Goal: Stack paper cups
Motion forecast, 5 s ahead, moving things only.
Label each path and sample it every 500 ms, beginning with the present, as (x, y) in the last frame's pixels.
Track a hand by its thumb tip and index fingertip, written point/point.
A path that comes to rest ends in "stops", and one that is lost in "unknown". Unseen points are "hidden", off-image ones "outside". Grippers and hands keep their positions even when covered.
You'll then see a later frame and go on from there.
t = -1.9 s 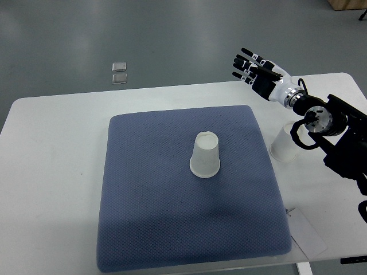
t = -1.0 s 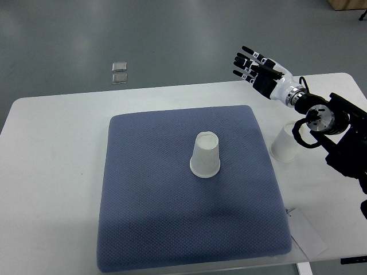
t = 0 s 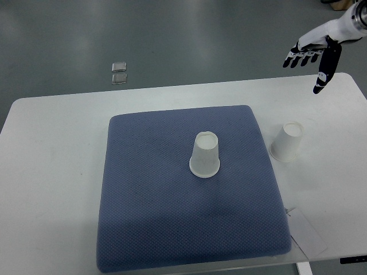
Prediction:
white paper cup: (287, 142) (287, 142) (287, 142) (287, 142) (287, 142) (287, 142) (287, 142) (286, 143) (288, 124) (284, 102) (270, 78)
five-fingered robot hand: (315, 92)/(284, 66) (312, 73)/(276, 46) (322, 100)/(289, 73) (312, 124)/(287, 96) (298, 138)/(278, 109) (295, 144)/(277, 115) (294, 144)/(278, 121) (291, 143)/(280, 128) (296, 123)/(282, 108) (293, 100)/(277, 86) (281, 75)/(262, 60)

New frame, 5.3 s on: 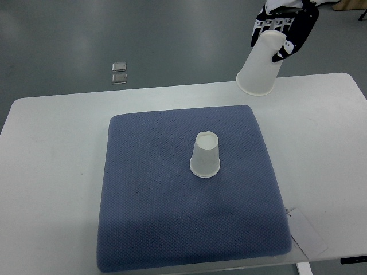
white paper cup: (261, 64) (230, 85) (198, 106) (198, 113) (203, 116) (205, 119) (207, 122) (207, 125) (206, 137) (205, 152) (205, 152)
five-fingered robot hand: (274, 61)/(252, 45) (239, 82)/(218, 68) (205, 102)/(184, 90) (204, 110)/(184, 98) (209, 113)/(189, 101) (212, 116)/(193, 104) (214, 119)/(195, 107) (213, 122)/(195, 110) (215, 124)/(194, 108) (218, 125)/(194, 106) (217, 94)/(202, 71)

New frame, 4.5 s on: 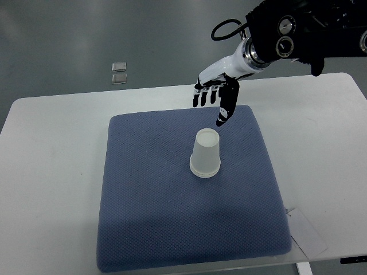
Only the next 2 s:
five-fingered robot hand: (218, 125)/(194, 106) (217, 94)/(202, 71) (218, 69)/(212, 44) (229, 68)/(228, 50) (239, 67)/(243, 57)

